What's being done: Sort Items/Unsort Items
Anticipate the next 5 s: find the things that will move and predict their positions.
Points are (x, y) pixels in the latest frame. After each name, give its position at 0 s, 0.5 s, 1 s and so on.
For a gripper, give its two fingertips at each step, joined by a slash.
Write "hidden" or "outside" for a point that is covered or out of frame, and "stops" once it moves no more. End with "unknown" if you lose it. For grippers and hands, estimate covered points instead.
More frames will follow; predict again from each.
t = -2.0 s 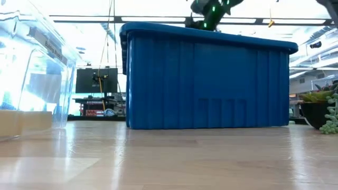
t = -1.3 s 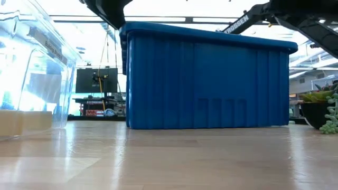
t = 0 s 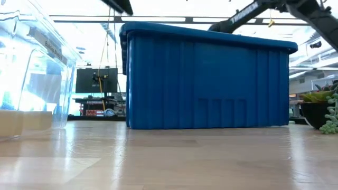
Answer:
left gripper: (121, 13)/(132, 15) outside outside outside outside outside outside outside outside (109, 40)/(119, 44) (112, 50)/(123, 54)
right gripper: (182, 84)/(191, 84) (166, 55)/(176, 55) (157, 9)/(164, 9) outside outside (28, 11)/(37, 5) outside (161, 29)/(172, 31) (177, 62)/(192, 63) (185, 90)/(200, 90) (187, 104)/(200, 104)

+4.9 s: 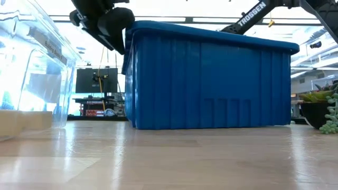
tan building block: hidden hidden hidden hidden hidden hidden (122, 1) (43, 0) (44, 4) (30, 118) (23, 121)
right gripper: (187, 103)/(201, 103) (188, 109)/(200, 109) (190, 110)/(199, 110) (186, 94)/(195, 94) (179, 62)/(189, 62) (175, 42)/(185, 42) outside outside (46, 0)/(55, 0) (60, 4)/(66, 0) outside

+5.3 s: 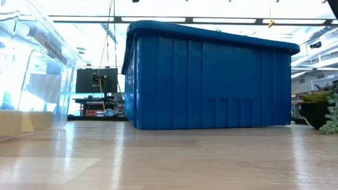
left gripper: outside outside outside (110, 24)/(120, 21) (113, 31)/(122, 26) (116, 39)/(125, 33) (118, 40)/(128, 33) (118, 40)/(128, 33) (118, 40)/(128, 33) outside outside
right gripper: outside outside outside (177, 77)/(191, 77) (180, 90)/(194, 90) (184, 106)/(197, 106) (185, 112)/(196, 112) (183, 101)/(192, 101) (176, 75)/(185, 75) (166, 44)/(175, 46) (141, 22)/(151, 24)

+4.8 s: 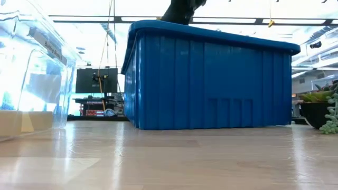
tan building block: (161, 25) (120, 19) (79, 14) hidden hidden hidden hidden hidden hidden hidden hidden
right gripper: (160, 25)/(169, 28) (114, 17)/(123, 18) (69, 9)/(77, 7) outside outside outside (153, 5)/(161, 2) (159, 22)/(171, 22) (168, 42)/(182, 43) (177, 57)/(192, 57) (183, 71)/(197, 71)

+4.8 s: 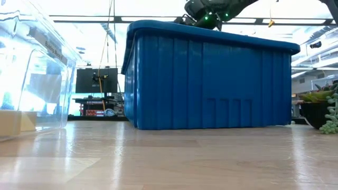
right gripper: (182, 66)/(197, 66) (184, 79)/(198, 79) (182, 103)/(195, 103) (182, 112)/(193, 112) (179, 103)/(188, 103) (170, 78)/(179, 78) (158, 47)/(168, 49) outside outside outside outside

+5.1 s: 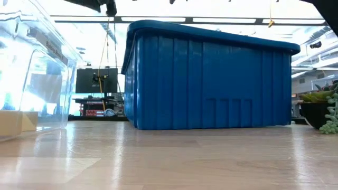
right gripper: outside outside outside (179, 80)/(193, 80) (183, 105)/(197, 105) (185, 111)/(198, 111) (186, 113)/(196, 113) (187, 113)/(195, 113) (182, 100)/(190, 100) (177, 87)/(185, 87) (172, 62)/(181, 62)

